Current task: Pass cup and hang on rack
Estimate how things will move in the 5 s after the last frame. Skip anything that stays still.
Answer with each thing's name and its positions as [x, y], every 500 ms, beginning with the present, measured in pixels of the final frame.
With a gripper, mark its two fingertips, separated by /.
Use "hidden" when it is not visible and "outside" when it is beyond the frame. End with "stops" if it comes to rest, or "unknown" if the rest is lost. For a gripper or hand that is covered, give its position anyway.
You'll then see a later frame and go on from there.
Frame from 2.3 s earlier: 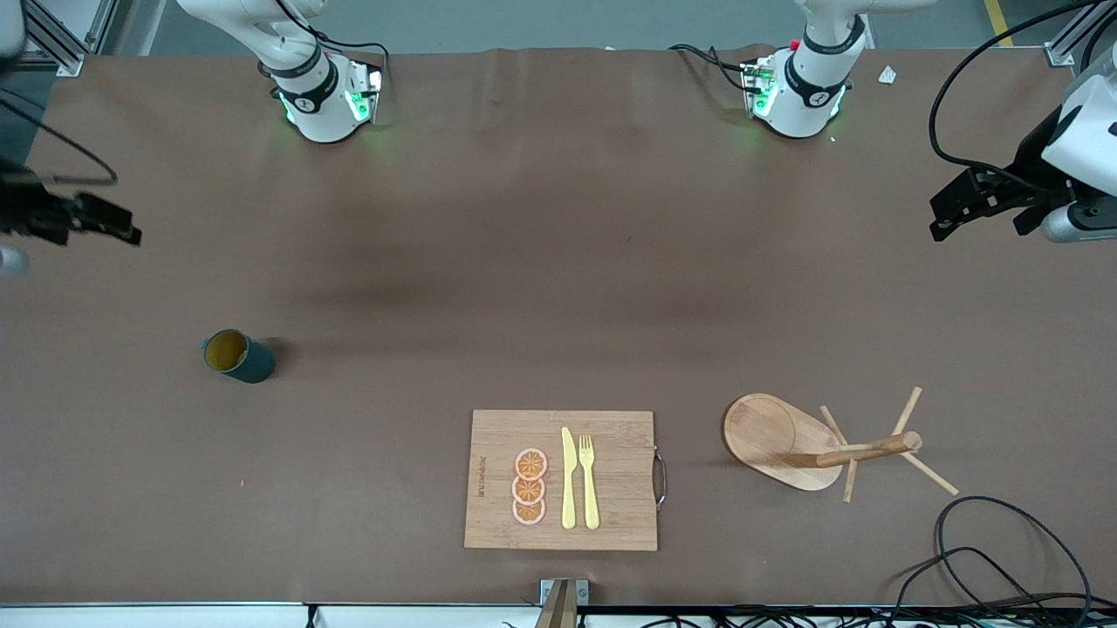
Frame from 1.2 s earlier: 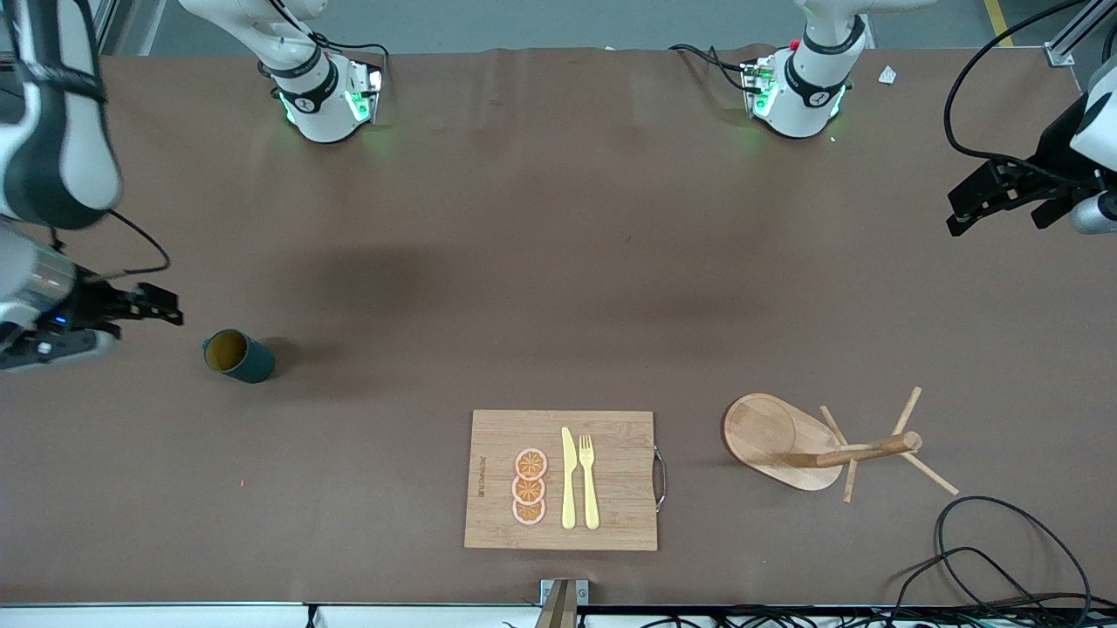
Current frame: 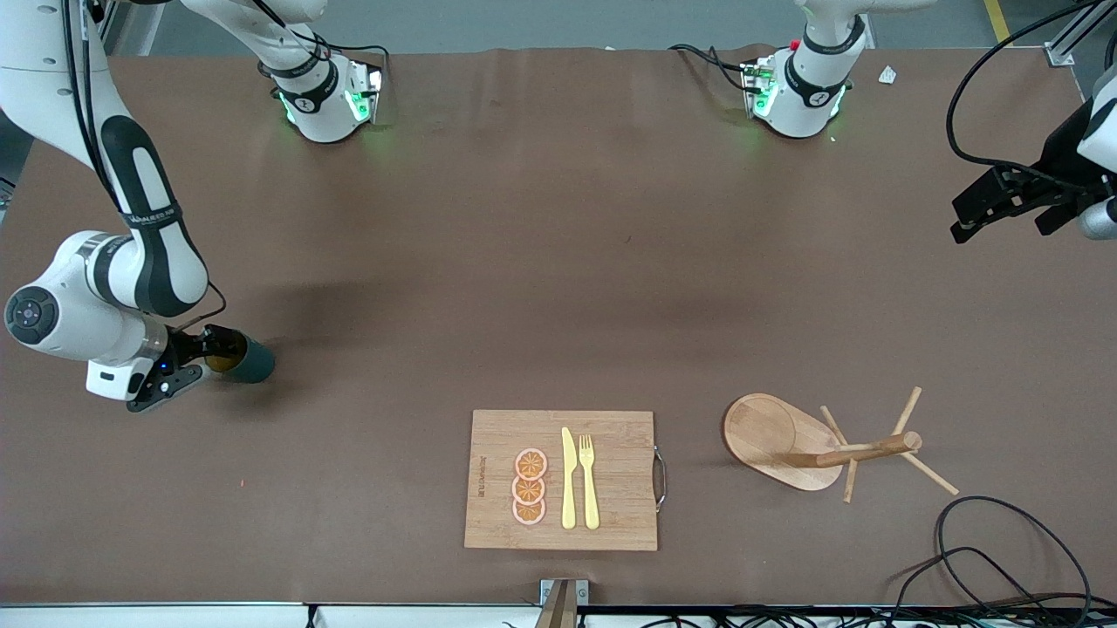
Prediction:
dark teal cup: [241, 356] [247, 353] [292, 334] [369, 315] [449, 302] [530, 290] [550, 292] stops
robot's left gripper: [959, 237]/[1036, 229] [955, 247]/[1032, 239] [958, 248]/[1037, 239] [952, 247]/[1031, 239] [951, 250]/[1030, 242] [953, 254]/[1031, 245] [945, 258]/[1022, 250] [865, 281]/[937, 280] [709, 276]/[774, 267] [583, 285]/[633, 270] [523, 274]/[570, 255]
robot's right gripper: [189, 374]/[231, 350] [211, 361]/[227, 351] [249, 336]/[251, 335] [331, 310]/[333, 310] [439, 282]/[440, 282] [510, 275]/[512, 275] [530, 279]/[534, 280] [509, 281]/[544, 283] [373, 292]/[427, 291] [210, 306]/[267, 304] [96, 297]/[159, 298]

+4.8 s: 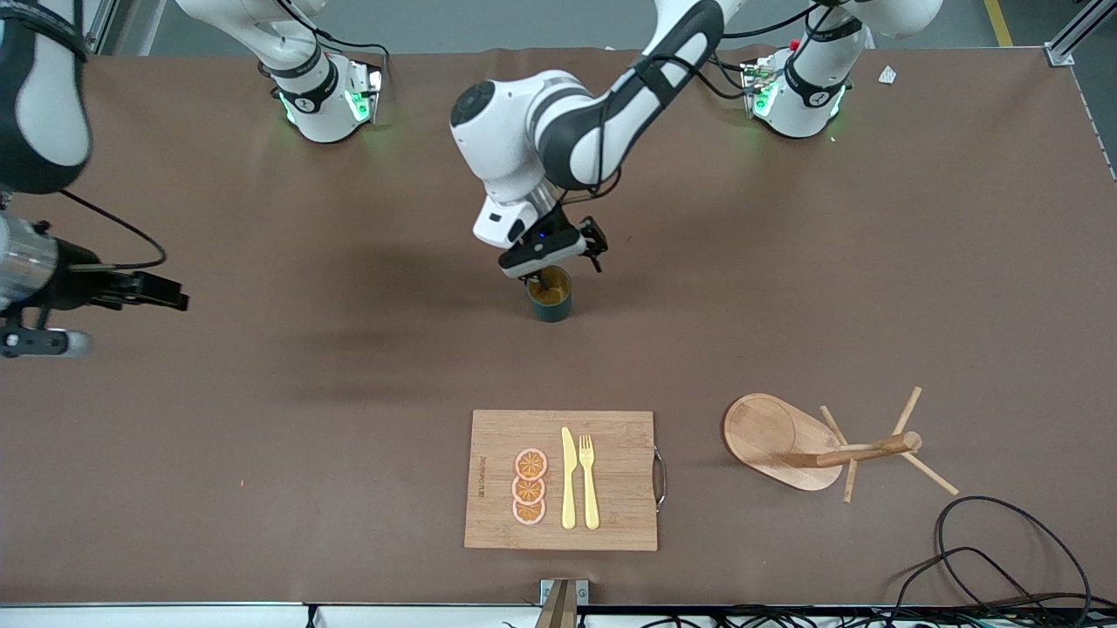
dark teal cup: [550, 293] [550, 293] [550, 293] [550, 293] [550, 293] [550, 294] [551, 296] [558, 302] [566, 310] [650, 310] [727, 319]
robot's left gripper: [548, 285]/[596, 269] [500, 258]/[543, 236] [496, 262]/[533, 237] [506, 274]/[540, 248] [516, 291]/[542, 267] [525, 291]/[541, 276] [529, 291]/[537, 283] [521, 293]/[529, 287] [530, 306]/[538, 298] [595, 285]/[601, 275] [696, 311]/[699, 298]
robot's right gripper: [123, 303]/[183, 303] [77, 293]/[143, 294] [75, 292]/[140, 294] [69, 289]/[136, 291] [74, 276]/[141, 277] [63, 246]/[131, 248] [33, 197]/[105, 197] [38, 189]/[110, 189] stops

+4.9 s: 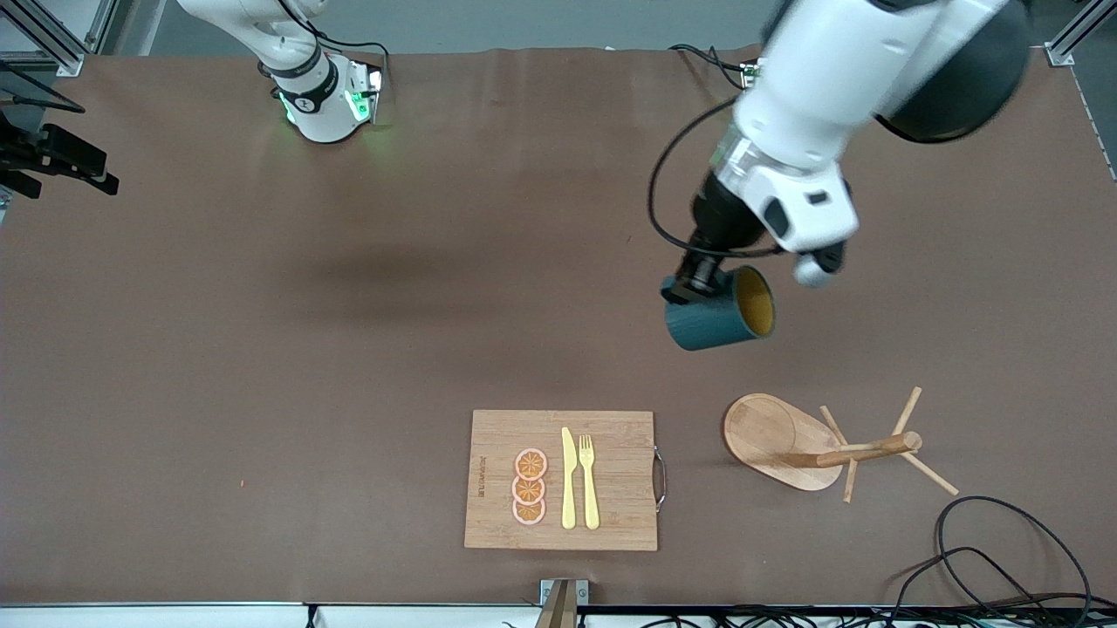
dark teal cup: [719, 309] [750, 347] [780, 386] [811, 425] [808, 433] [804, 441] [817, 447] [828, 450] [833, 452] stops
robot's left gripper: [672, 299]/[675, 287] [785, 345]/[784, 330] [803, 388]/[800, 373] [804, 419]/[801, 405] [795, 426]/[793, 412] [800, 436]/[797, 422] [821, 442]/[817, 428] [826, 445]/[823, 432] [831, 447]/[827, 433] stops

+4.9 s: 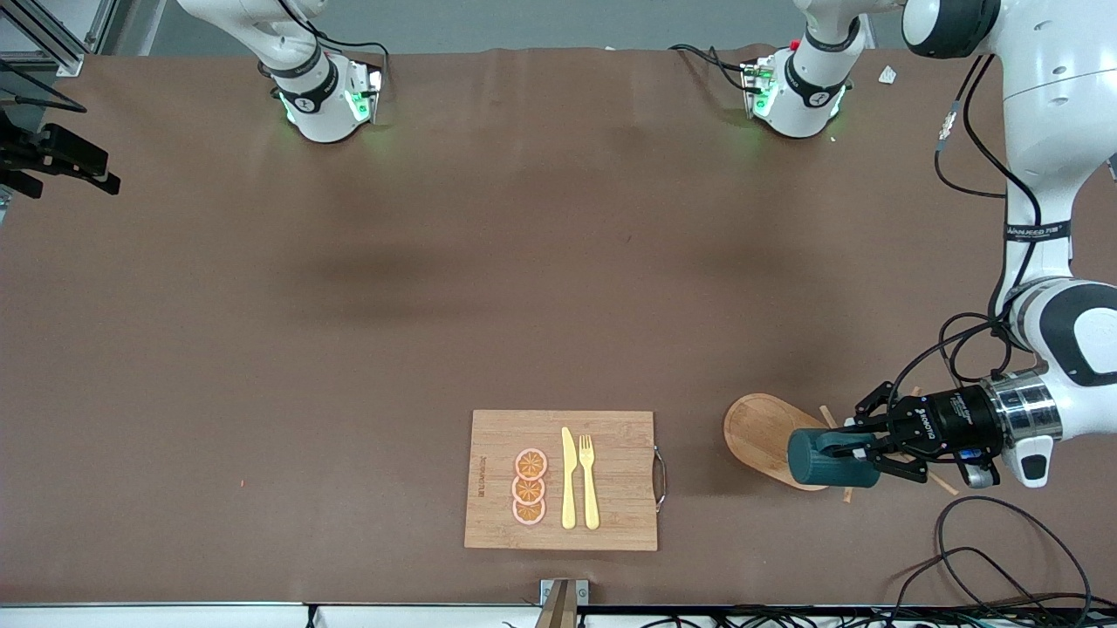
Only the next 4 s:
robot's left gripper: [834, 452]/[830, 439] [841, 454]/[837, 441] [843, 458]/[836, 438] [871, 481]/[848, 420] [926, 452]/[897, 389] [919, 384]/[930, 334] [930, 295]/[989, 274] [941, 229]/[1011, 220] [896, 209]/[968, 204]

